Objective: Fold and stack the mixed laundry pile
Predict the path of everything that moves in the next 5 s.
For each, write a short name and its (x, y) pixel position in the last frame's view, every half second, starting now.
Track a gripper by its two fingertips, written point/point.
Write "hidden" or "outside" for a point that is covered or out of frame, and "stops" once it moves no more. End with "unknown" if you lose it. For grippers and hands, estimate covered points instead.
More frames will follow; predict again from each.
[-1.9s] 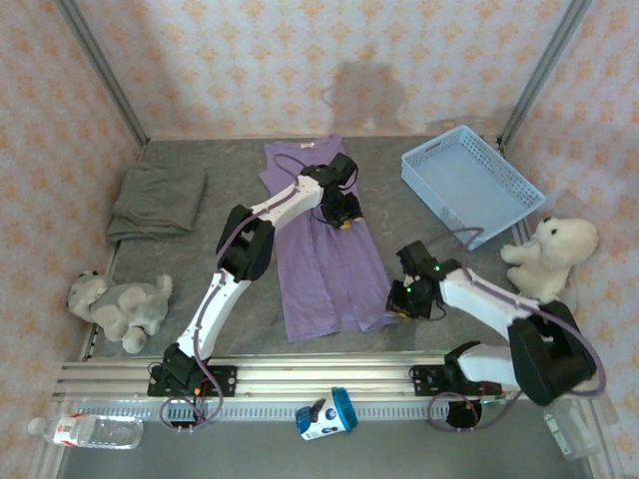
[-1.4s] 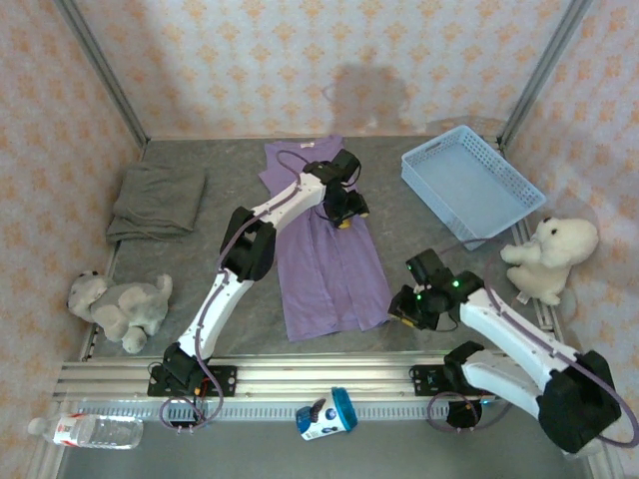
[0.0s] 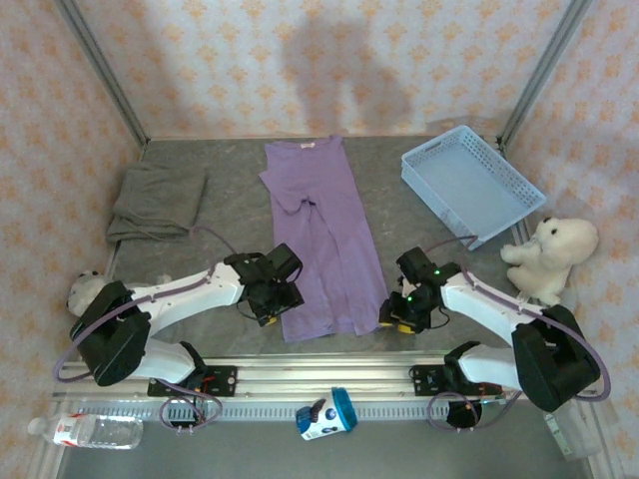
purple T-shirt: (323, 243) (323, 243) (322, 236) (320, 223) (318, 210) (316, 205) (315, 202) (314, 198) (317, 214) (321, 234) (317, 240)
robot's left gripper: (275, 316)/(296, 305) (288, 332)/(300, 327) (283, 331)/(299, 326) (305, 327)/(305, 327) (298, 250)/(298, 250) (285, 194)/(285, 194) (274, 196)/(292, 184) (286, 241)/(296, 236) (297, 283)/(307, 281) (300, 276)/(307, 275) (299, 280)/(306, 280)
robot's right gripper: (383, 323)/(399, 328) (390, 326)/(392, 326) (380, 311)/(395, 315) (385, 311)/(385, 311) (372, 252)/(372, 252) (350, 190)/(352, 192) (352, 189)/(365, 197) (348, 216)/(356, 220) (369, 264)/(376, 266) (357, 245)/(358, 246) (332, 231)/(333, 232)

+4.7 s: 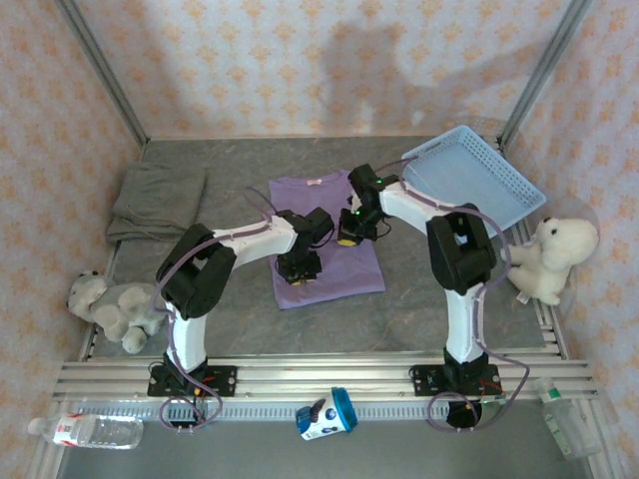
purple T-shirt: (323, 242) (313, 238) (313, 238) (309, 229) (310, 224) (318, 229) (318, 229) (318, 229) (318, 229) (324, 240) (329, 247)
robot's left gripper: (299, 281)/(306, 280) (298, 280)/(305, 280) (303, 254)/(312, 253) (302, 234)/(309, 232) (289, 192)/(297, 190) (275, 217)/(292, 212) (274, 280)/(292, 271) (268, 292)/(286, 277) (278, 292)/(287, 283) (289, 296)/(289, 296) (282, 292)/(282, 292)
robot's right gripper: (342, 242)/(343, 242) (329, 200)/(331, 201) (353, 234)/(355, 236) (364, 264)/(367, 265) (366, 267)/(368, 268) (369, 269)/(376, 272) (372, 267)/(390, 272) (375, 269)/(376, 269) (373, 270)/(373, 270) (379, 282)/(379, 282) (386, 287)/(386, 287)

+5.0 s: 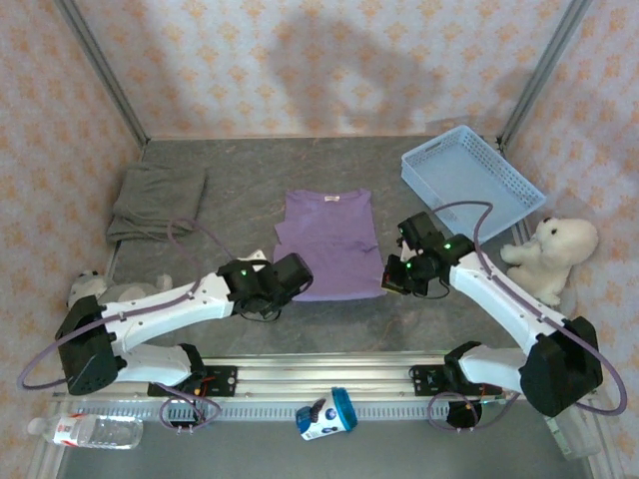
purple T-shirt: (329, 247) (328, 226) (325, 219) (324, 219) (324, 226) (322, 230) (321, 231) (322, 232) (323, 237) (323, 242) (324, 248)
robot's left gripper: (282, 291)/(282, 291) (278, 219)/(278, 219) (276, 180)/(296, 165) (300, 233)/(315, 226) (287, 236)/(301, 231) (269, 221)/(284, 217) (272, 225)/(281, 222) (275, 225)/(281, 223) (277, 227)/(284, 225) (285, 221)/(295, 219) (288, 232)/(301, 229)
robot's right gripper: (386, 286)/(386, 286) (380, 225)/(380, 225) (366, 168)/(382, 182) (349, 209)/(357, 213) (355, 234)/(361, 236) (348, 235)/(364, 240) (358, 249)/(369, 252) (367, 245)/(367, 245) (375, 238)/(375, 238) (356, 284)/(362, 285) (348, 219)/(361, 223)

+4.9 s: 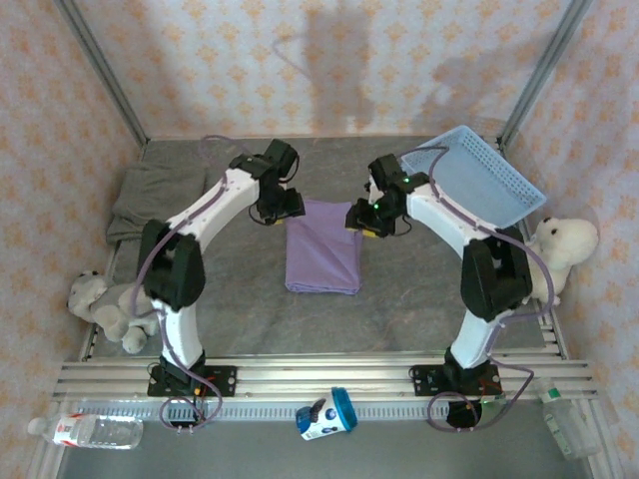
purple T-shirt: (323, 247) (324, 249) (328, 250) (329, 250) (326, 251) (321, 254) (314, 258) (307, 262) (306, 263) (306, 264) (297, 249)
robot's left gripper: (282, 220)/(298, 216) (294, 269)/(301, 269) (293, 272)/(299, 271) (293, 271)/(299, 270) (306, 251)/(317, 249) (313, 216)/(318, 215) (299, 221)/(303, 220) (257, 259)/(276, 253) (258, 231)/(288, 229) (268, 246)/(288, 245) (282, 243)/(282, 243)
robot's right gripper: (349, 229)/(364, 233) (347, 214)/(356, 217) (356, 215)/(356, 215) (380, 241)/(381, 241) (372, 229)/(385, 235) (349, 278)/(360, 282) (370, 284)/(370, 284) (373, 246)/(390, 248) (374, 228)/(400, 234) (383, 234)/(409, 241) (386, 213)/(415, 222)

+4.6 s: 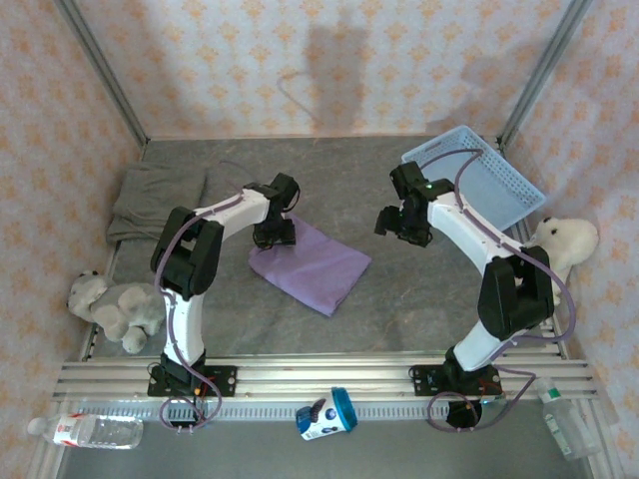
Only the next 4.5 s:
purple T-shirt: (307, 264) (295, 245) (284, 227) (273, 220) (231, 194) (207, 189) (176, 189) (153, 199) (149, 202) (148, 202)
robot's left gripper: (271, 247)/(287, 246) (281, 240)/(281, 240) (258, 200)/(258, 200) (246, 190)/(246, 190) (205, 161)/(205, 161) (183, 157)/(184, 157) (153, 146)/(153, 146) (83, 166)/(121, 156) (125, 192)/(161, 178) (189, 236)/(224, 231)
robot's right gripper: (384, 232)/(410, 240) (384, 212)/(419, 223) (389, 207)/(424, 219) (388, 208)/(421, 220) (384, 203)/(417, 214) (379, 198)/(412, 209) (378, 200)/(411, 210) (376, 203)/(409, 212) (404, 209)/(437, 219) (428, 231)/(462, 235)

